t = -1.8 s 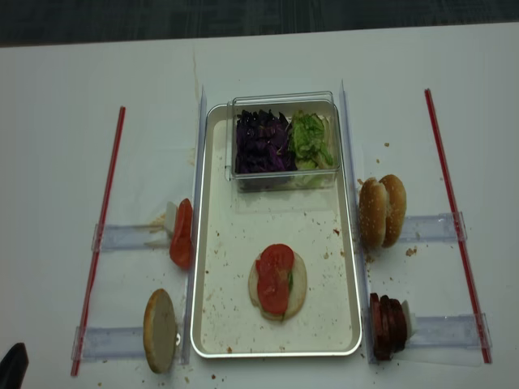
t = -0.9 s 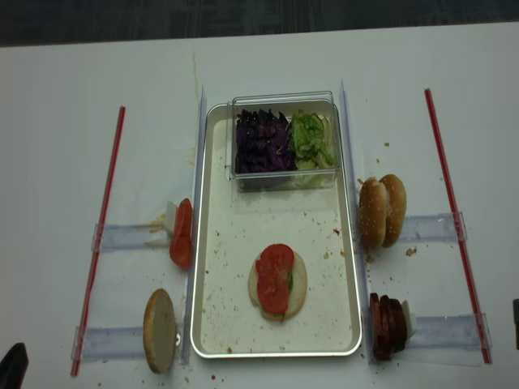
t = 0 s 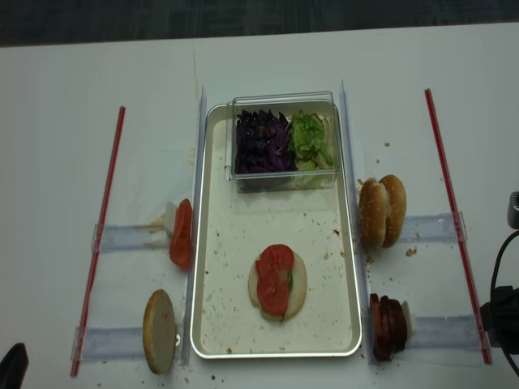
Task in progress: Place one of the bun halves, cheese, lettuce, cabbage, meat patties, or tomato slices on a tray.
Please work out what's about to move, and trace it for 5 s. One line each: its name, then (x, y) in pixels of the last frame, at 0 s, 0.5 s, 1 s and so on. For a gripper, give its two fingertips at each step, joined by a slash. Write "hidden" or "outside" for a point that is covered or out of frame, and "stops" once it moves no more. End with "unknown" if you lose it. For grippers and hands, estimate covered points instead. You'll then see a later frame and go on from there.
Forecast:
right gripper: (493, 342)/(484, 321) (492, 342)/(484, 320) (486, 339)/(478, 317) (476, 334)/(469, 313) (463, 338)/(456, 316) (420, 331)/(410, 312) (374, 334)/(358, 316) (356, 342)/(341, 323) (356, 345)/(342, 326) (361, 342)/(345, 328) (368, 338)/(348, 331)

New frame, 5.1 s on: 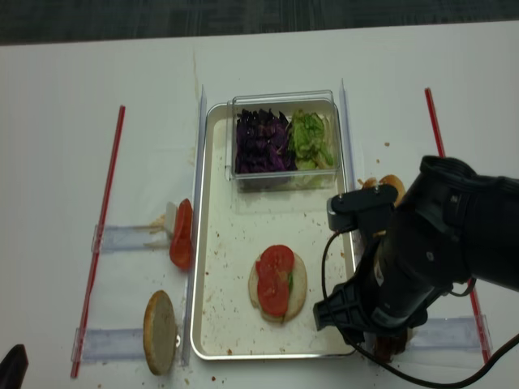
round reddish meat slice: (376, 326) (376, 326) (376, 326) (376, 326) (376, 326) (376, 326) (376, 326) (376, 326) (376, 325) (376, 324) (378, 314)
right gripper: (370, 337)/(349, 331) (375, 334)/(356, 330) (380, 331)/(362, 329) (381, 331)/(364, 331) (381, 328)/(366, 327) (381, 328)/(366, 327) (381, 328)/(367, 327) (381, 326)/(368, 326) (380, 324)/(370, 324) (380, 321)/(372, 321) (381, 310)/(374, 310)

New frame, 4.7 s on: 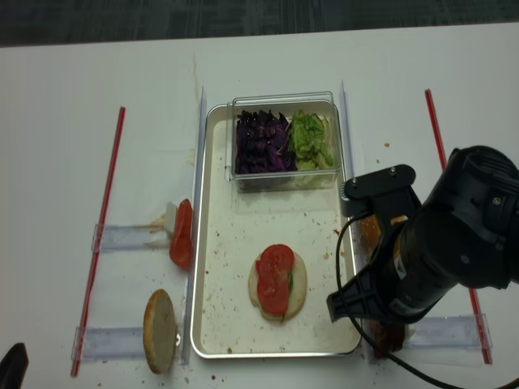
round reddish meat slice: (376, 324) (378, 311) (380, 303) (397, 271) (387, 250) (337, 249) (319, 259) (295, 268) (276, 276) (269, 279) (271, 277)
right gripper: (379, 320)/(372, 320) (381, 307)/(374, 307) (383, 299)/(376, 299) (401, 269)/(393, 268) (391, 251)/(384, 248) (342, 255)/(335, 249) (325, 262)/(317, 255) (301, 270)/(294, 262) (282, 279)/(275, 272) (274, 282)/(267, 274) (274, 281)/(267, 275)

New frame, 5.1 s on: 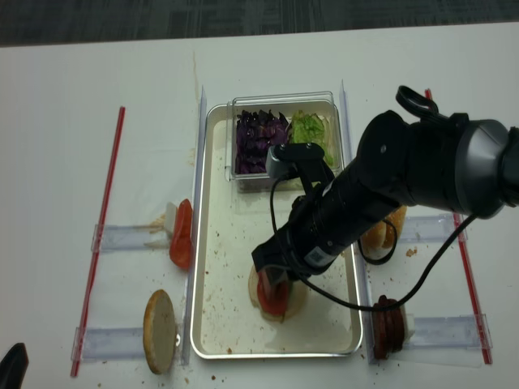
right gripper: (274, 281)/(267, 275) (282, 295)/(264, 287) (285, 294)/(263, 288) (293, 277)/(264, 271) (306, 273)/(276, 259) (318, 275)/(297, 253) (330, 276)/(318, 247) (361, 243)/(351, 215) (438, 199)/(418, 179) (473, 197)/(462, 170) (482, 242)/(471, 217)

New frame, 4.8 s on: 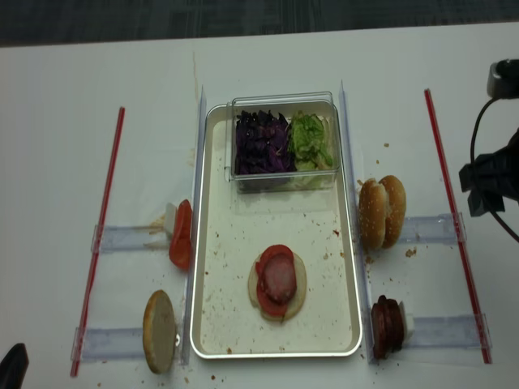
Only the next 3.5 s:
right gripper: (474, 214)/(463, 187) (492, 283)/(483, 262) (510, 344)/(505, 317) outside outside outside outside outside

